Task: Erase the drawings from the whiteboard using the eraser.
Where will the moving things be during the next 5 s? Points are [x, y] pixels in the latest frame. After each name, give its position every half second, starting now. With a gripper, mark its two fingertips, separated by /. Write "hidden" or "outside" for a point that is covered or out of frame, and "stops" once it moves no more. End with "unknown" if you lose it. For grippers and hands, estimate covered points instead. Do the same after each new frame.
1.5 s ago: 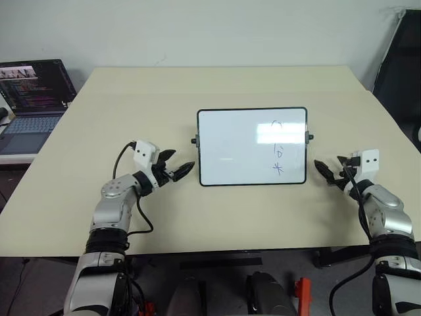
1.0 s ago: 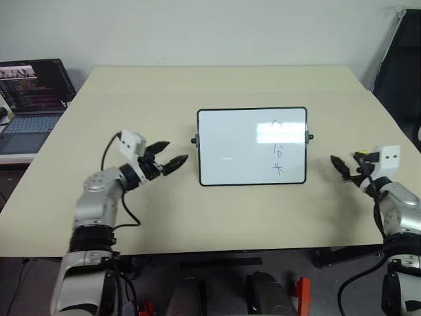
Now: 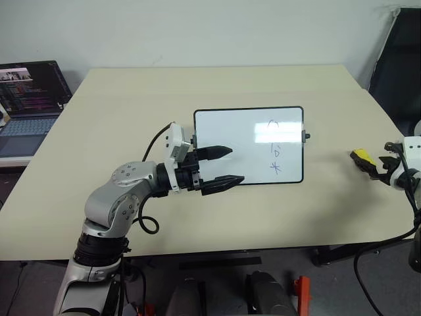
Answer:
yellow and black eraser: [363, 160] [363, 159] [362, 159] [357, 166] [354, 156] [345, 126] [317, 129] [291, 136] [274, 133] [279, 132] [305, 126]
left gripper: [233, 150]/[245, 178] [232, 151]/[245, 178] [232, 152]/[245, 178] [235, 152]/[248, 178] [233, 152]/[245, 178] [206, 140]/[219, 164] [201, 139]/[215, 164] [197, 140]/[211, 166] [193, 140]/[209, 167] [193, 137]/[209, 164] [191, 135]/[206, 161]
right gripper: [354, 158]/[379, 157] [356, 160]/[375, 158] [358, 162]/[370, 159] [355, 171]/[364, 168] [353, 164]/[363, 161] [343, 136]/[355, 130] [316, 137]/[326, 130] [289, 142]/[299, 134] [271, 138]/[281, 130] [276, 137]/[286, 129] [303, 134]/[314, 125]

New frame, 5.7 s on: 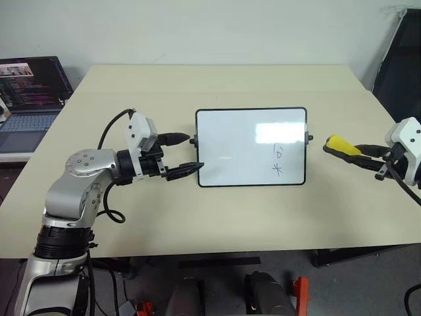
yellow and black eraser: [342, 147] [332, 142] [290, 127] [281, 150] [281, 154] [280, 158] [282, 156] [286, 152] [287, 154] [289, 148] [291, 142]
left gripper: [190, 137]/[205, 163] [194, 139]/[208, 166] [199, 144]/[212, 171] [198, 147]/[211, 174] [199, 147]/[212, 173] [200, 146]/[213, 172] [201, 144]/[213, 170] [201, 142]/[214, 167] [202, 142]/[215, 168] [204, 143]/[216, 169] [206, 144]/[218, 170]
right gripper: [342, 157]/[353, 146] [331, 153]/[343, 141] [289, 136]/[300, 126] [278, 156]/[288, 146] [278, 160]/[288, 150] [278, 164]/[287, 154] [280, 162]/[289, 152] [284, 158]/[293, 149] [285, 160]/[293, 150] [287, 154]/[295, 144] [290, 148]/[298, 138]

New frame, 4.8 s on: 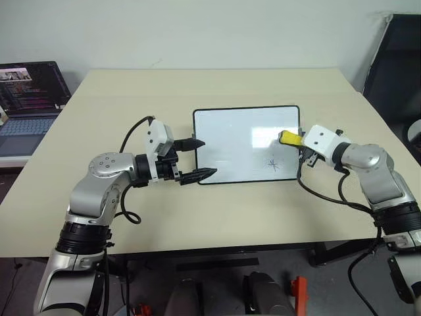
yellow and black eraser: [292, 139] [290, 143] [290, 140] [280, 159] [308, 112] [356, 146] [363, 155] [303, 139] [279, 153] [276, 179] [313, 126]
left gripper: [205, 144]/[218, 170] [206, 144]/[218, 170] [206, 144]/[218, 170] [205, 143]/[218, 169] [205, 141]/[217, 167] [190, 137]/[202, 164] [186, 136]/[197, 164] [200, 143]/[210, 170] [203, 146]/[214, 173] [203, 147]/[213, 174] [210, 149]/[220, 177]
right gripper: [291, 145]/[299, 135] [289, 149]/[297, 139] [289, 146]/[297, 136] [278, 165]/[286, 154] [308, 123]/[319, 110] [357, 158]/[368, 145] [365, 167]/[375, 154] [304, 150]/[314, 139] [277, 161]/[286, 150] [276, 184]/[283, 174] [311, 136]/[324, 126]

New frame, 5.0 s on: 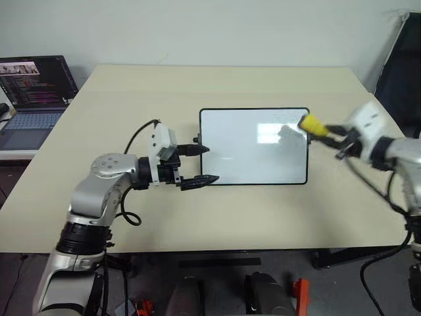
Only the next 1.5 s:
yellow and black eraser: [313, 126] [352, 157] [353, 158] [355, 161]
left gripper: [210, 149]/[220, 177] [251, 165]/[258, 197] [209, 159]/[221, 185] [158, 151]/[175, 170]
right gripper: [311, 136]/[324, 126] [350, 166]/[360, 154] [333, 165]/[349, 154] [317, 167]/[337, 157]

